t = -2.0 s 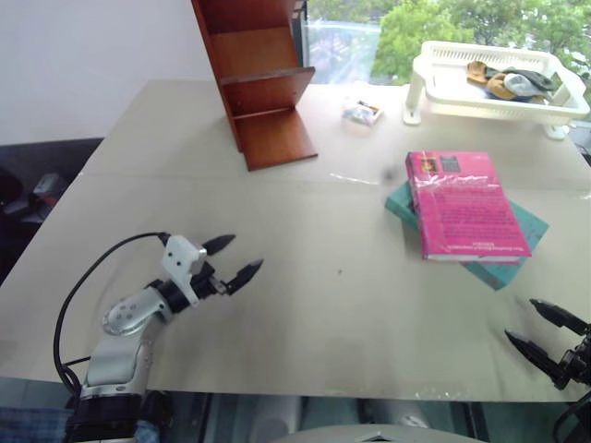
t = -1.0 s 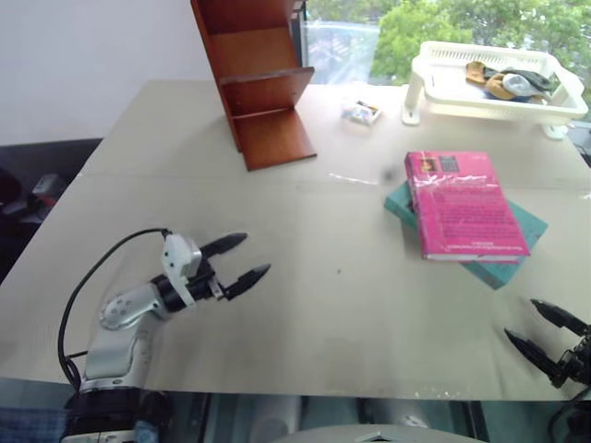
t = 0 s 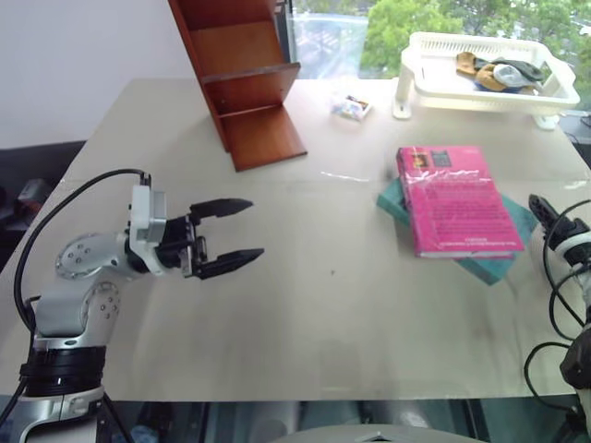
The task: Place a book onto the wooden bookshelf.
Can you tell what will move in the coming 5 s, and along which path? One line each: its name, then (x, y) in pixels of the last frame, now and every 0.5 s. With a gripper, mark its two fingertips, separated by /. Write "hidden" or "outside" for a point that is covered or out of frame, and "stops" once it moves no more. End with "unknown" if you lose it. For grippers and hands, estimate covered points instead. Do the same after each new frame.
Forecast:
pink book: (457, 200) (425, 198) (360, 212) (347, 220) (362, 221) (362, 221) (362, 220) (361, 218) (359, 215) (397, 144) (423, 85)
teal book: (458, 221) (429, 219) (378, 232) (367, 239) (381, 234) stops
left gripper: (253, 203)/(264, 249) (250, 206)/(264, 251) (249, 205)/(265, 249) (250, 215)/(266, 258) (260, 221)/(279, 242) (306, 221)/(301, 229) (328, 229)/(318, 242) (333, 236)/(324, 248) (331, 245)/(327, 251) (356, 203)/(350, 209) (368, 155)/(361, 151)
right gripper: (530, 195)/(534, 210) (470, 212)/(478, 217) (405, 230)/(427, 214) (395, 235)/(417, 215) (450, 261)/(470, 234) (445, 329)/(449, 279) (426, 325)/(434, 268) (428, 304)/(442, 248) (428, 293)/(442, 237) (463, 259)/(484, 209) (484, 233)/(508, 186)

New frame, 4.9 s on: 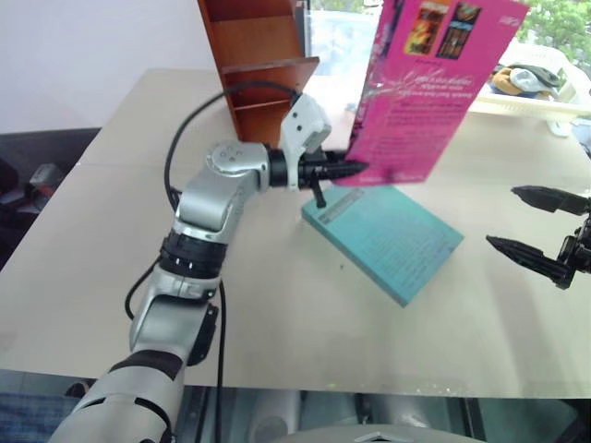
pink book: (426, 87) (414, 77) (379, 15) (344, 21) (309, 28) (291, 31) (286, 29) (286, 25) (285, 36) (295, 42) (295, 44)
left gripper: (369, 165)/(362, 163) (362, 116)/(356, 103) (338, 44)/(332, 30) (318, 45)/(314, 30) (299, 45)/(295, 30) (289, 45)/(286, 29) (290, 40)/(288, 24) (292, 36)/(290, 20) (286, 48)/(285, 13) (284, 52)/(284, 10) (248, 103)/(249, 58)
right gripper: (486, 236)/(511, 189) (477, 218)/(500, 172) (473, 201)/(490, 160) (481, 185)/(498, 142) (490, 169)/(505, 124) (500, 156)/(513, 113) (504, 154)/(515, 112) (503, 158)/(514, 117) (501, 159)/(514, 118) (500, 159)/(513, 118) (497, 168)/(510, 129)

